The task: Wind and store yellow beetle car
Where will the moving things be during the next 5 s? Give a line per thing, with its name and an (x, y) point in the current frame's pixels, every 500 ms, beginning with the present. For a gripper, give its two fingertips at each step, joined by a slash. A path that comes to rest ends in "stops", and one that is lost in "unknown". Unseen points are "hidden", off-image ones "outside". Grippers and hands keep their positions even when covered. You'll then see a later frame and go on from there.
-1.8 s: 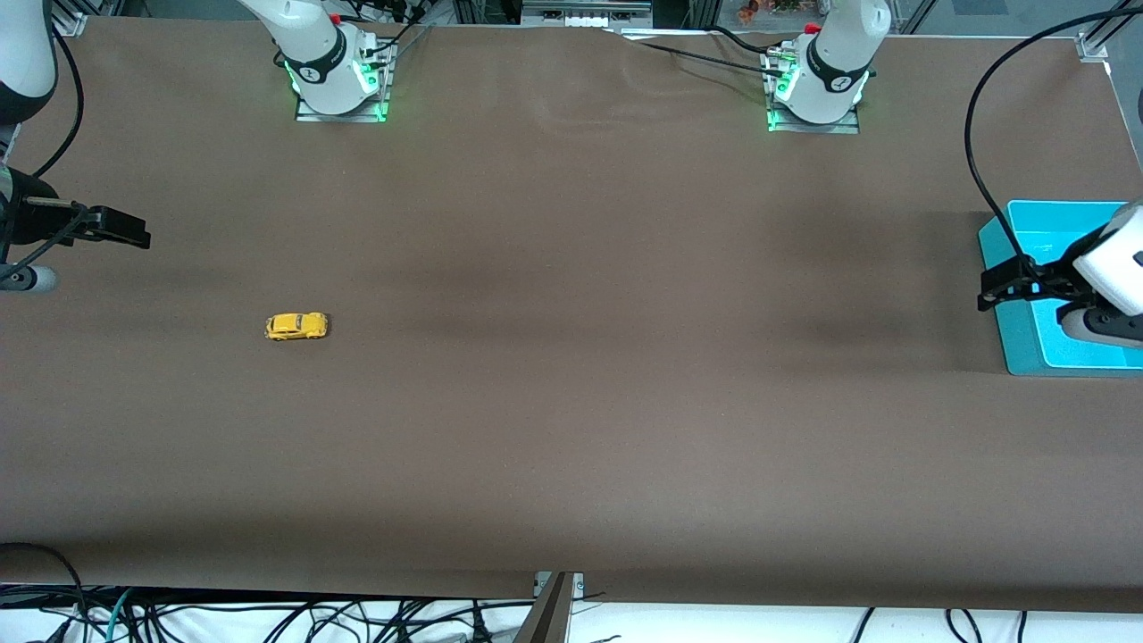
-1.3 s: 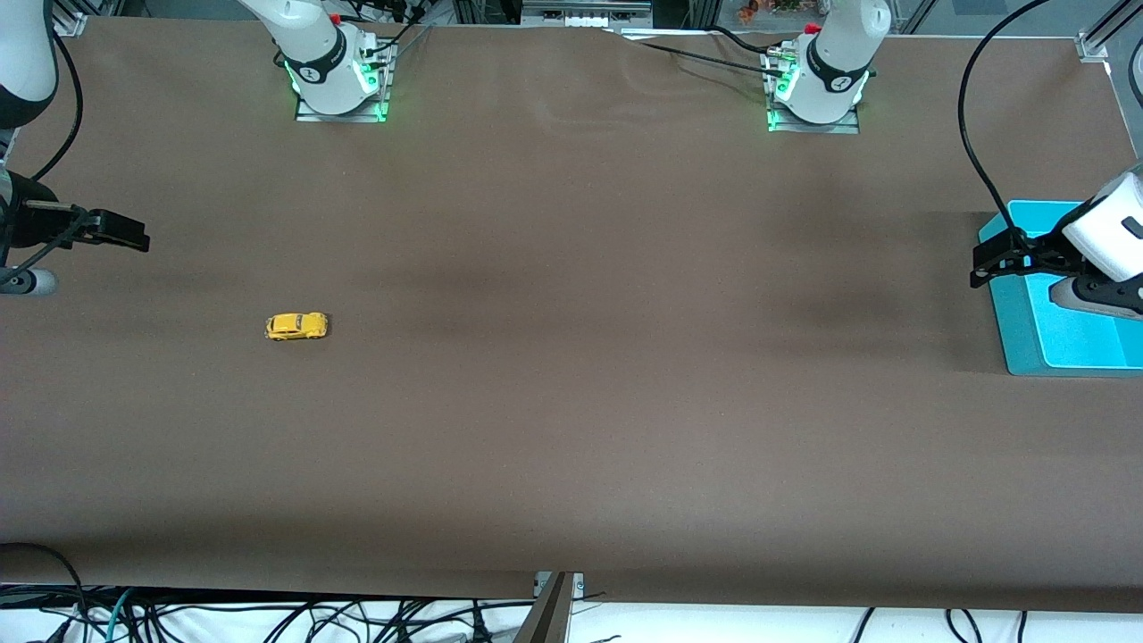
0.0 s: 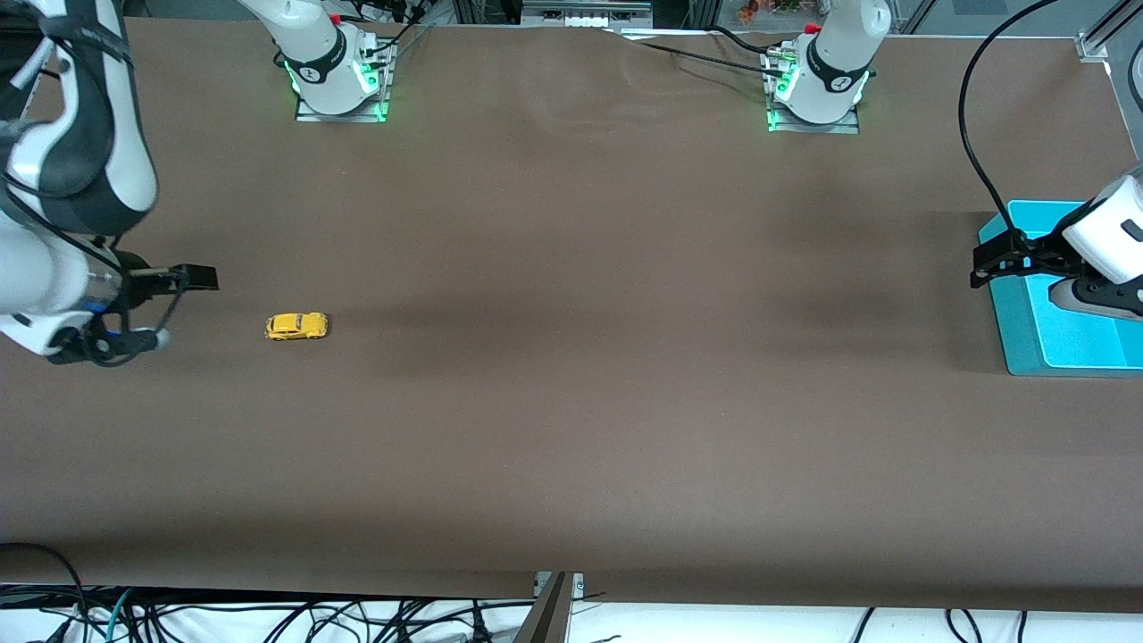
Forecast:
yellow toy beetle car: (296, 327) (296, 327) (296, 327) (296, 327) (296, 327) (296, 328) (296, 329) (266, 331) (235, 332) (223, 332) (288, 330)
robot's right gripper: (151, 290)/(211, 282) (197, 333)/(242, 301) (232, 342)/(260, 301) (257, 346)/(277, 302) (275, 350)/(288, 306) (283, 347)/(292, 308) (286, 338)/(290, 318) (281, 338)/(285, 318) (216, 341)/(220, 322) (208, 342)/(212, 322) (200, 364)/(210, 320)

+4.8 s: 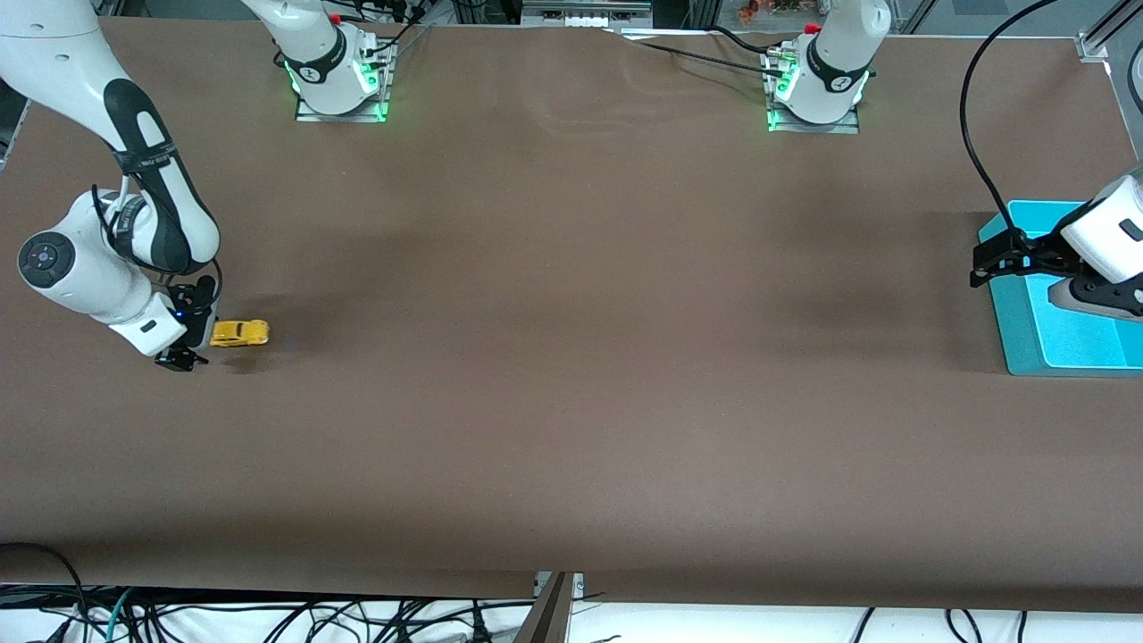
yellow toy beetle car: (239, 332) (391, 326) (626, 314) (788, 309) (885, 305) (900, 305) (916, 304) (928, 307) (936, 314) (936, 321) (935, 325)
robot's left gripper: (975, 280)/(1046, 294) (979, 280)/(1050, 294) (979, 280)/(1050, 294) (970, 280)/(1040, 294) (954, 277)/(1016, 302) (978, 281)/(1017, 319) (947, 300)/(973, 343) (925, 294)/(948, 335) (927, 305)/(941, 330) (954, 323)/(958, 330) (937, 321)/(949, 346)
robot's right gripper: (203, 360)/(212, 321) (198, 366)/(209, 322) (201, 370)/(213, 325) (208, 376)/(231, 331) (243, 366)/(280, 328) (259, 335)/(312, 316) (191, 296)/(257, 286) (84, 261)/(158, 261) (63, 240)/(140, 241) (77, 239)/(150, 240) (79, 239)/(152, 240)

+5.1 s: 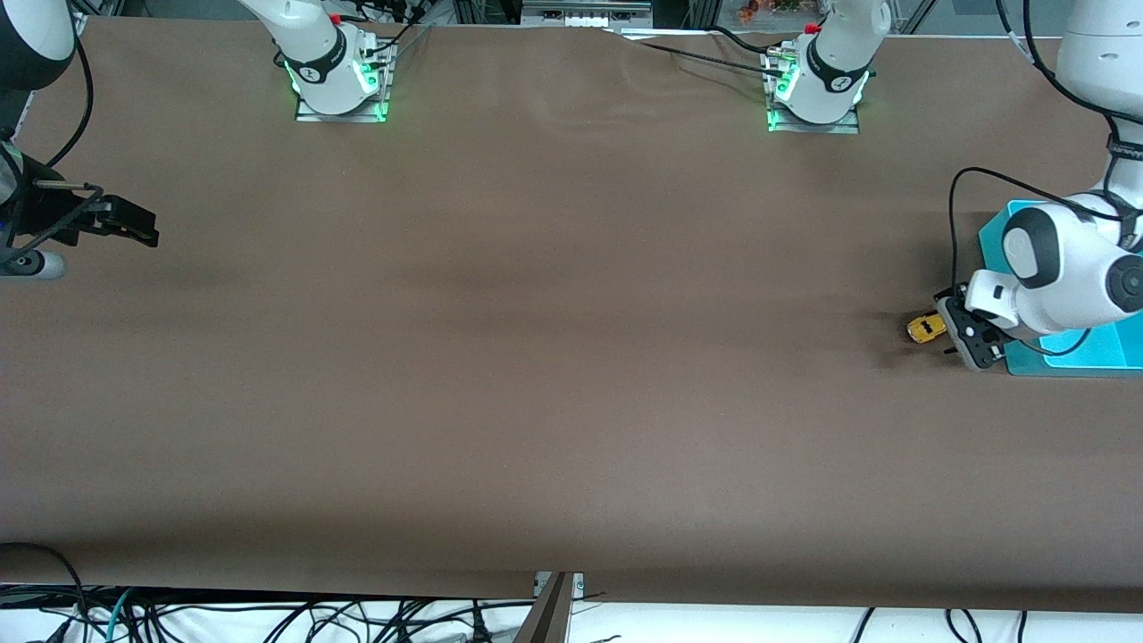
yellow toy beetle car: (934, 325) (933, 323) (938, 323) (966, 316) (1012, 299) (1056, 282) (1057, 285) (1061, 293) (1068, 298) (1070, 298) hidden
robot's left gripper: (930, 316)/(947, 348) (925, 297)/(948, 335) (932, 312)/(945, 334) (969, 304)/(979, 329) (1026, 277)/(1035, 302) (1053, 270)/(1062, 295) (1043, 275)/(1052, 298) (1047, 276)/(1061, 310) (1049, 276)/(1065, 321) (1041, 276)/(1062, 326) (1012, 270)/(1047, 322)

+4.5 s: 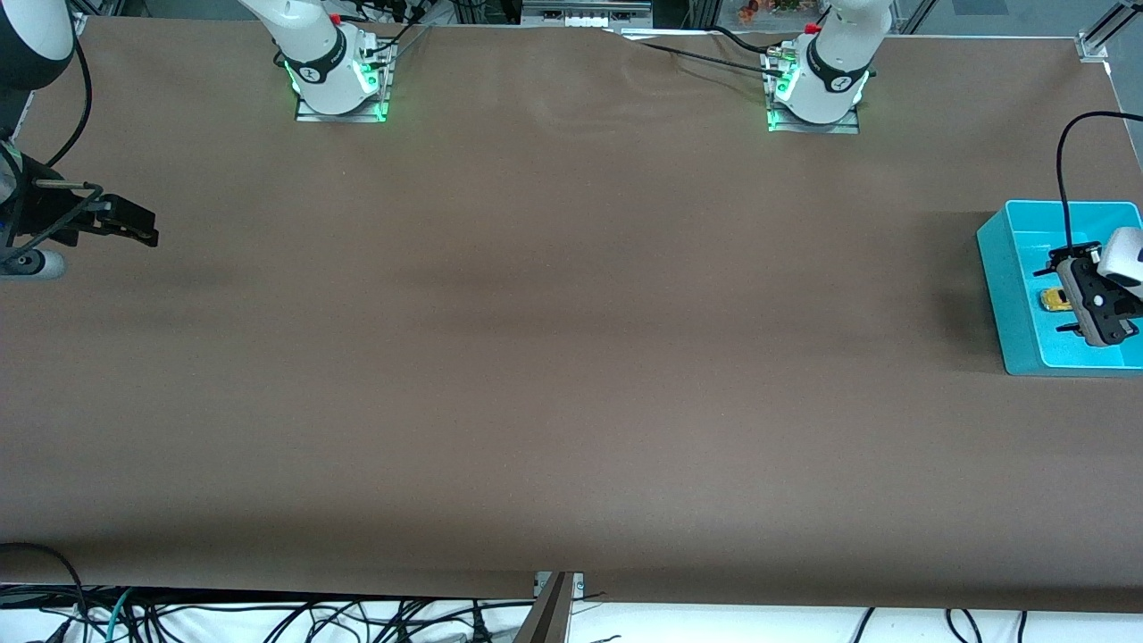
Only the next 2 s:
robot's left gripper: (1039, 276)/(1061, 326) (1004, 270)/(1041, 322) (918, 263)/(972, 303) (879, 242)/(944, 266) (911, 232)/(981, 245)

